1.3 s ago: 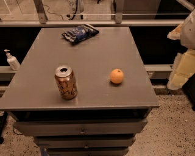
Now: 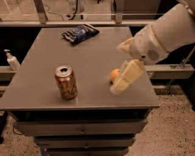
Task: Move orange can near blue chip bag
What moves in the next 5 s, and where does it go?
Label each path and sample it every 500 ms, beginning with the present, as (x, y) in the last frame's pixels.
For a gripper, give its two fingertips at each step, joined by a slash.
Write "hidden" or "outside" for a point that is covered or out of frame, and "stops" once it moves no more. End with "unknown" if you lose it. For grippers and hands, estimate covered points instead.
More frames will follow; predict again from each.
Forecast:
orange soda can: (66, 83) (66, 83) (66, 83) (66, 83) (67, 80) (71, 73) (76, 58) (78, 57) (89, 44) (101, 27) (97, 24)
robot gripper: (113, 91)/(118, 48) (84, 96)/(90, 53) (63, 99)/(71, 56) (57, 96)/(65, 59) (56, 89)/(62, 61) (60, 76)/(64, 58) (65, 60)/(70, 43) (67, 60)/(72, 42) (78, 46)/(83, 28) (91, 29)/(95, 12) (88, 26)/(93, 11)

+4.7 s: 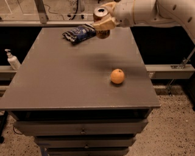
orange soda can: (102, 23) (95, 25) (92, 20) (92, 19) (94, 23) (92, 25) (91, 27) (91, 28) (91, 28) (93, 33) (93, 33)
robot gripper: (92, 25)/(97, 9) (86, 26)/(91, 12) (84, 20)/(88, 7) (85, 19)/(89, 6) (86, 23)/(91, 11) (85, 25)/(90, 13) (83, 27)/(89, 15) (83, 27)/(89, 15) (83, 27)/(89, 16) (84, 33)/(92, 15) (90, 30)/(99, 10)

